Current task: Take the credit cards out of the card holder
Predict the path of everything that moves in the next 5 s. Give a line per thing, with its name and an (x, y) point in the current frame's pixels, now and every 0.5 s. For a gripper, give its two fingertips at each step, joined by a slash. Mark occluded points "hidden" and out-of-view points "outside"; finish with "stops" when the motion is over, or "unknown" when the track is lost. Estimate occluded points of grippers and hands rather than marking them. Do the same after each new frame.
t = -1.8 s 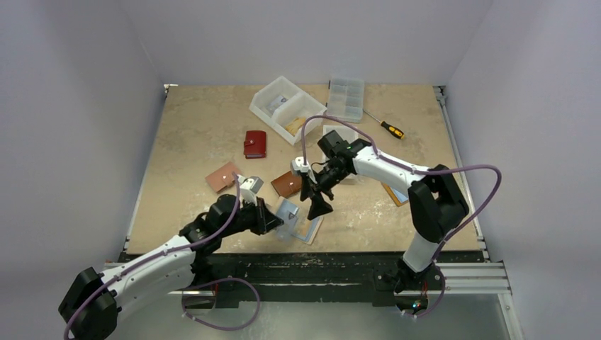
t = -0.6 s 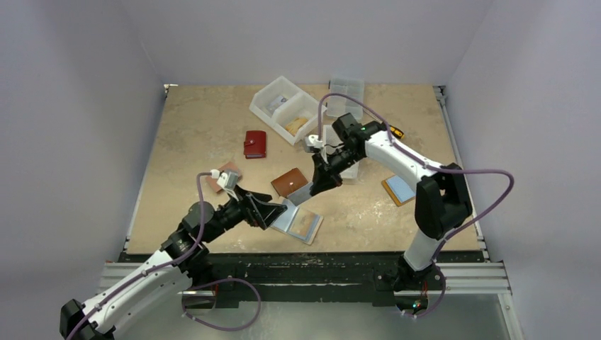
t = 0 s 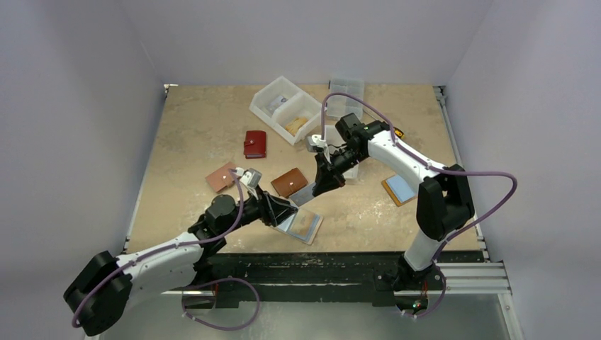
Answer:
silver credit card: (302, 194) (305, 192) (303, 171) (291, 126) (279, 102) stops
left gripper: (293, 203)/(298, 210) (297, 200)/(298, 205) (297, 179)/(296, 182) (287, 134)/(286, 136) (274, 106)/(274, 109) (270, 99)/(271, 102) (266, 96)/(270, 102) (266, 121)/(278, 137) (267, 147)/(287, 171) (320, 195)/(314, 228) (325, 213)/(317, 235)
right gripper: (313, 194)/(315, 196) (317, 187)/(321, 198) (332, 183)/(345, 193) (353, 178)/(377, 177) (353, 169)/(377, 168) (352, 168)/(375, 166) (350, 170)/(374, 168) (347, 187)/(373, 185) (345, 205)/(372, 203) (343, 201)/(369, 200) (344, 199)/(371, 201)

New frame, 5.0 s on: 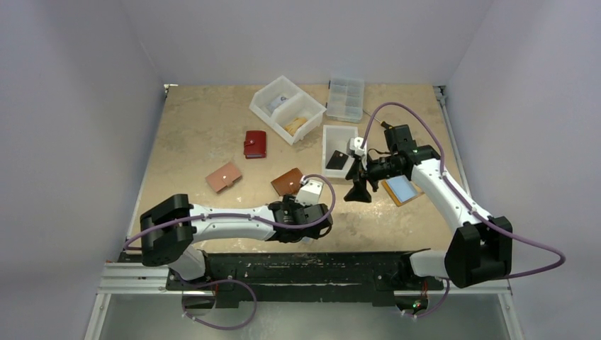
beige card holder with blue sleeves: (295, 221) (295, 221) (295, 221) (303, 223) (307, 224) (307, 223) (307, 223) (308, 223) (307, 223) (305, 221) (306, 211)
gold credit card: hidden hidden hidden (313, 221) (312, 220) (310, 218) hidden hidden (300, 223) (296, 220) (301, 211)
left gripper: (325, 214)/(317, 235) (324, 214)/(316, 236) (318, 212)/(312, 232) (313, 211)/(315, 225) (311, 214)/(317, 222) (312, 215)/(315, 220) (311, 214)/(314, 218) (307, 214)/(309, 219) (302, 216)/(304, 220) (297, 217)/(297, 220) (301, 212)/(300, 214)
right gripper: (345, 199)/(371, 201) (345, 200)/(372, 202) (345, 200)/(372, 203) (344, 201)/(370, 203) (333, 202)/(359, 201) (323, 207)/(345, 203) (314, 211)/(330, 206) (309, 215)/(322, 210) (307, 218)/(319, 212) (308, 217)/(327, 210) (315, 206)/(325, 215)

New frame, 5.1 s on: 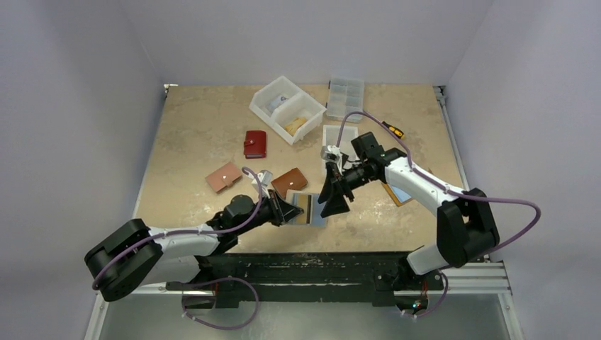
beige card holder with blue sleeves: (306, 208) (306, 206) (308, 204) (311, 202) (313, 200) (310, 201) (302, 207) (296, 226) (300, 226) (308, 223) (310, 222)
gold credit card: (303, 209) (305, 207) (308, 205) (311, 203) (313, 201) (313, 204) (317, 204) (319, 202) (321, 199) (323, 200) (326, 202)
left gripper: (303, 209)/(301, 212) (305, 208)/(303, 211) (307, 206)/(305, 209) (309, 204)/(307, 207) (310, 202)/(308, 205) (305, 202)/(304, 204) (296, 207)/(294, 210) (288, 220)/(286, 223) (293, 218)/(291, 222) (301, 214)/(299, 218) (281, 192)/(298, 204)
right gripper: (318, 202)/(323, 217) (320, 198)/(323, 212) (321, 197)/(322, 208) (320, 199)/(322, 206) (320, 200)/(321, 204) (321, 202)/(322, 205) (323, 204)/(324, 206) (325, 202)/(326, 204) (327, 199)/(328, 202) (330, 200)/(331, 202) (333, 201)/(334, 204)

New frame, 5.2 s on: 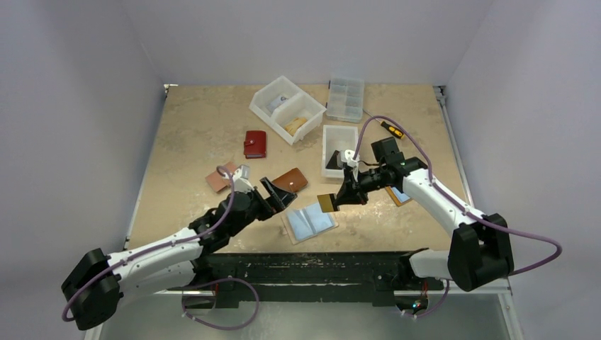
gold credit card: (328, 203) (330, 203) (330, 202) (330, 202) (329, 202) (327, 201) (329, 200) (330, 197) (319, 183) (307, 168) (298, 152)
left gripper: (265, 178)/(296, 195) (251, 177)/(291, 188) (261, 173)/(298, 202) (292, 179)/(310, 211) (323, 189)/(321, 211) (325, 194)/(324, 205) (326, 197)/(325, 200) (328, 197)/(327, 200) (317, 185)/(315, 188) (305, 172)/(303, 175) (296, 157)/(295, 160)
right gripper: (334, 202)/(335, 205) (336, 201)/(337, 204) (337, 200)/(338, 203) (337, 200)/(338, 203) (335, 200)/(336, 203) (333, 200)/(334, 203) (333, 199)/(335, 203) (332, 190)/(334, 210) (335, 189)/(338, 211) (338, 188)/(341, 212) (341, 188)/(344, 212)

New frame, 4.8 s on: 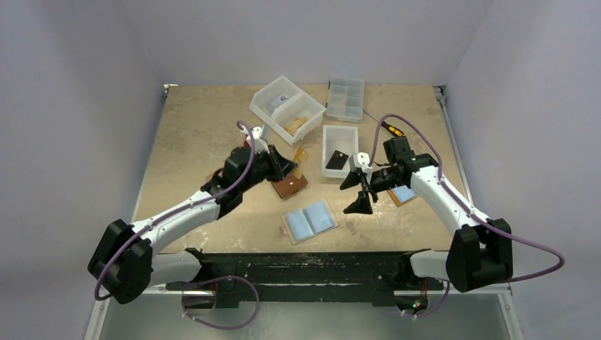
gold credit card: (299, 158) (297, 140) (296, 122) stops
left gripper: (297, 163)/(295, 166) (295, 142)/(294, 145) (294, 120)/(293, 124) (280, 102)/(288, 112) (259, 83)/(275, 100) (232, 112)/(260, 128) (249, 155)/(276, 175) (304, 192)/(312, 220) (336, 207)/(332, 236) (343, 208)/(337, 231) (343, 207)/(337, 230)
right gripper: (341, 188)/(344, 212) (342, 187)/(344, 212) (343, 187)/(345, 211) (343, 187)/(345, 212) (344, 189)/(345, 212) (344, 192)/(347, 216) (345, 194)/(348, 217) (349, 188)/(349, 210) (353, 182)/(351, 203) (357, 179)/(355, 199) (358, 178)/(353, 197)

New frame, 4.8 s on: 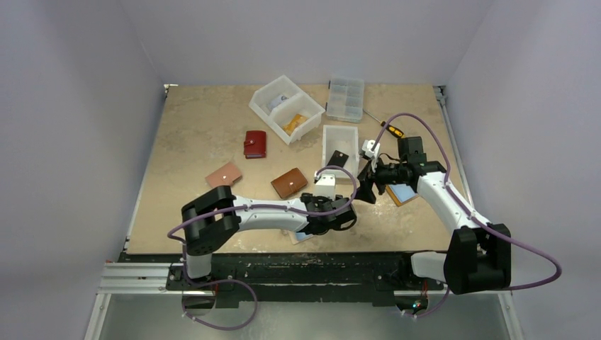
left gripper: (344, 208)/(337, 230) (342, 207)/(336, 228) (342, 207)/(337, 227) (343, 207)/(339, 227) (341, 207)/(339, 227) (339, 207)/(336, 227) (333, 208)/(330, 226) (327, 209)/(323, 225) (313, 215)/(309, 225) (299, 221)/(296, 226) (272, 191)/(291, 213)
right gripper: (358, 178)/(354, 197) (358, 178)/(352, 197) (358, 178)/(351, 196) (357, 178)/(351, 196) (357, 178)/(350, 196) (357, 179)/(350, 197) (356, 179)/(350, 198) (354, 182)/(350, 200) (343, 202)/(352, 210) (332, 221)/(353, 220) (319, 222)/(332, 226)

